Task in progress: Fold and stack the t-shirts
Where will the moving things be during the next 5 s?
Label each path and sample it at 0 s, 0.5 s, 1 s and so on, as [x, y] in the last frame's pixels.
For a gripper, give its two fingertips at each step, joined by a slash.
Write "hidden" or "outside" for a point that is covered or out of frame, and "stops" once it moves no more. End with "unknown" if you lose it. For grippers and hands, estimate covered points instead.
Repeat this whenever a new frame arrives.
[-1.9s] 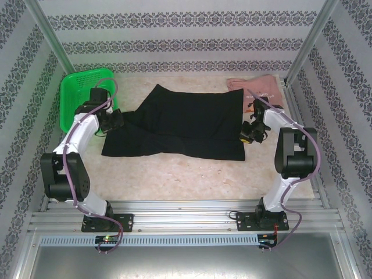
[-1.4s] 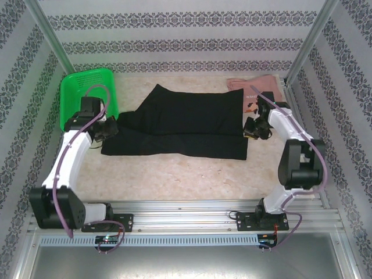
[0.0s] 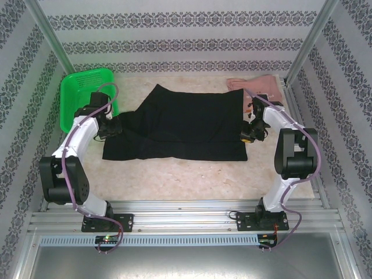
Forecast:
black t-shirt: [183, 128] [183, 128] [183, 128] [183, 127] [183, 127] [183, 127] [183, 127] [182, 131] [183, 144] stops
robot's left gripper: [118, 131]/[118, 131] [121, 127]/[121, 127] [124, 125]/[125, 125] [117, 122]/[135, 118] [110, 151]/[126, 140] [108, 161]/[118, 151] [108, 156]/[116, 148] [106, 156]/[106, 156] [109, 179]/[110, 178] [101, 173]/[109, 164] [133, 174]/[142, 165]
robot's right gripper: [244, 140]/[244, 141] [243, 142]/[244, 142] [244, 140]/[244, 141] [239, 137]/[249, 140] [238, 144]/[253, 153] [235, 153]/[248, 162] [237, 153]/[243, 159] [246, 157]/[247, 158] [251, 169]/[251, 169] [248, 160]/[260, 170] [231, 140]/[246, 149]

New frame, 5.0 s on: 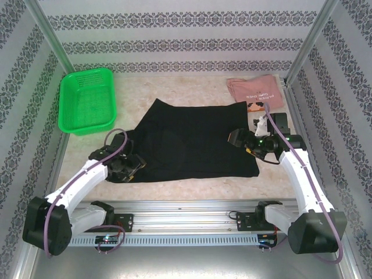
robot's left gripper: [133, 174]/[142, 166] [139, 176]/[145, 167] [137, 174]/[143, 164] [138, 174]/[143, 167] [142, 169]/[142, 168] [146, 155]/[146, 155] [156, 139]/[156, 139] [161, 138]/[161, 137] [158, 139]/[168, 134] [138, 143]/[151, 134] [132, 168]/[141, 162]
robot's right gripper: [230, 140]/[246, 149] [226, 141]/[242, 149] [225, 142]/[240, 150] [225, 142]/[240, 150] [225, 143]/[240, 152] [225, 143]/[240, 152] [225, 142]/[239, 151] [224, 142]/[239, 150] [224, 142]/[239, 152] [214, 147]/[231, 155] [223, 151]/[239, 160]

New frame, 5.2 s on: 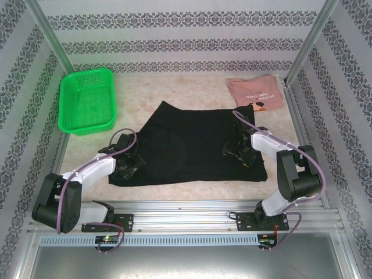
robot's left gripper: [133, 172]/[142, 165] [142, 113]/[155, 104] [153, 120]/[163, 116] [151, 115]/[161, 112] [157, 113]/[159, 113] [157, 109]/[157, 109] [153, 106]/[154, 106] [148, 103]/[149, 103] [140, 124]/[152, 122] [131, 109]/[141, 101] [139, 100]/[147, 95]
robot's right gripper: [227, 154]/[243, 163] [223, 134]/[241, 142] [219, 133]/[235, 141] [219, 137]/[235, 144] [219, 138]/[235, 146] [219, 139]/[235, 148] [219, 141]/[235, 149] [220, 141]/[236, 149] [223, 132]/[239, 141] stops

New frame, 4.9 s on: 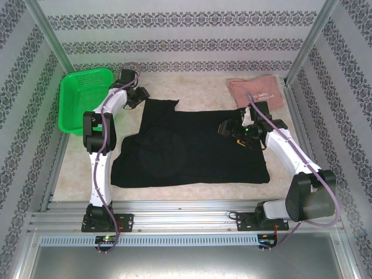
black t-shirt: [191, 149] [191, 149] [191, 149] [191, 149] [191, 148] [190, 147] [190, 147] [189, 145] [188, 141] [189, 139] [194, 134]
robot's left gripper: [138, 103]/[146, 97] [143, 105]/[151, 102] [142, 104]/[150, 101] [146, 101]/[147, 100] [147, 94]/[148, 94] [143, 84]/[144, 84] [139, 84]/[140, 84] [136, 82]/[136, 82] [133, 80]/[133, 80] [132, 76]/[133, 76] [135, 69]/[135, 69]
robot's right gripper: [221, 132]/[237, 141] [221, 132]/[237, 141] [222, 133]/[237, 142] [239, 119]/[254, 130] [248, 109]/[261, 117] [250, 108]/[258, 112] [253, 108]/[256, 110] [255, 105]/[256, 105] [260, 99]/[261, 99] [262, 97]/[263, 97] [270, 96]/[270, 96]

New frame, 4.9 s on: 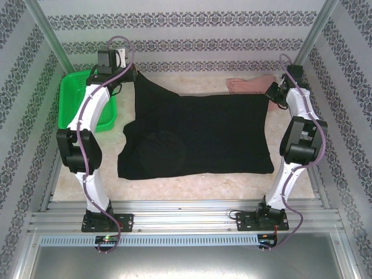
black t-shirt: [194, 133] [195, 136] [196, 142] [195, 147] stops
robot's left gripper: [133, 70]/[134, 70] [140, 84]/[140, 84] [134, 102]/[135, 102] [130, 122]/[131, 122] [128, 139]/[129, 139] [131, 146]/[131, 146] [130, 153]/[139, 149] [148, 125]/[160, 123] [153, 130]/[162, 131] [158, 134]/[160, 134] [163, 154]/[166, 155]
robot's right gripper: [270, 96]/[270, 96] [268, 97]/[269, 97] [268, 110]/[268, 110] [268, 128]/[268, 129] [269, 132]/[269, 132] [269, 136]/[269, 136] [267, 133]/[278, 143] [228, 121]/[241, 129] [226, 129]/[240, 137] [226, 128]/[239, 137] [225, 126]/[239, 134]

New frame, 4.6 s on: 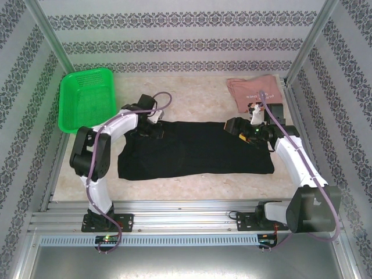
black t-shirt: [195, 148] [195, 148] [195, 148] [196, 147] [202, 143] [206, 139] [202, 138] stops
robot's left gripper: [159, 136]/[160, 136] [162, 159]/[168, 160] [166, 135]/[178, 134] [147, 158]/[158, 154] [145, 143]/[155, 138] [161, 109]/[171, 106] [176, 94]/[185, 89] [176, 91]/[189, 82] [171, 170]/[188, 166] [178, 193]/[191, 189] [178, 193]/[185, 191]
robot's right gripper: [225, 128]/[239, 136] [225, 126]/[239, 134] [223, 122]/[237, 131] [221, 133]/[238, 140] [224, 145]/[242, 152] [216, 155]/[233, 165] [196, 158]/[211, 171] [206, 147]/[222, 159] [230, 173]/[248, 184] [232, 172]/[248, 183] [232, 177]/[247, 187]

